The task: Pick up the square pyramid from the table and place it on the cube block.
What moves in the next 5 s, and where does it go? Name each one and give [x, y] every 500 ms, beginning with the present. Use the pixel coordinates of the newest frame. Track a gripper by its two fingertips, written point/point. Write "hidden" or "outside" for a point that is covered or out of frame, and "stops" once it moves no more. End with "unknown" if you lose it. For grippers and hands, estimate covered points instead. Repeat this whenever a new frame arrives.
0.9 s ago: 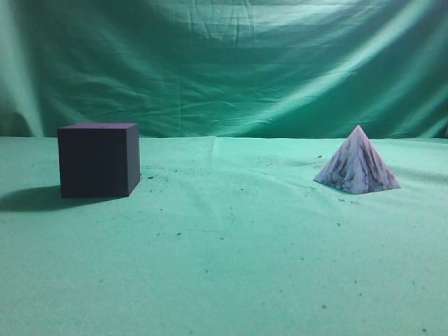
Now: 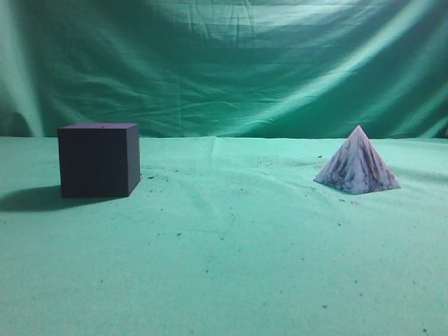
marbled square pyramid: [358, 167] [358, 167] [358, 167] [358, 167] [358, 167] [357, 167] [350, 165] [335, 116] [260, 24] [136, 64] [109, 98]
black robot gripper: outside outside outside outside outside [318, 178]/[395, 172] [325, 184]/[373, 176] [312, 125]/[357, 119] [236, 30]/[287, 24] [110, 72]/[163, 68] [84, 101]/[132, 98]

